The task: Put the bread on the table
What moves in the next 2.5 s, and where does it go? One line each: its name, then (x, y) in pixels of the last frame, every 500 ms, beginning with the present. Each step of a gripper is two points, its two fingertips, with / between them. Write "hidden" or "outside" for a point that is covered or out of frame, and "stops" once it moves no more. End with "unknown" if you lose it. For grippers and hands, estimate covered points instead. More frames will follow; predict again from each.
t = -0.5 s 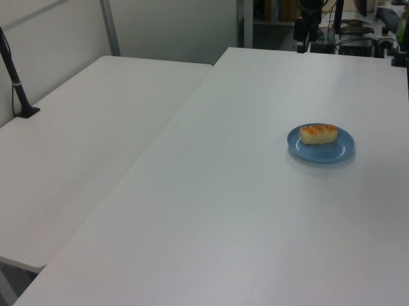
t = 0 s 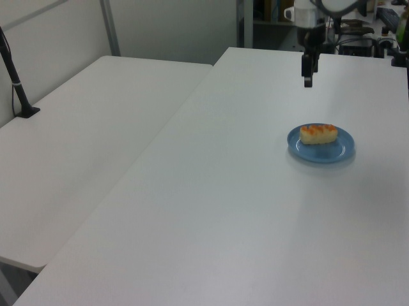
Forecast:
yellow bread with orange top: (318, 135) (318, 135) (317, 134) (304, 117) (279, 110) (260, 125)
gripper: (314, 73)/(309, 87) (318, 105)/(317, 122) (316, 123)/(317, 141) (306, 121)/(306, 127) (277, 98)/(274, 105) (261, 119)/(256, 132)

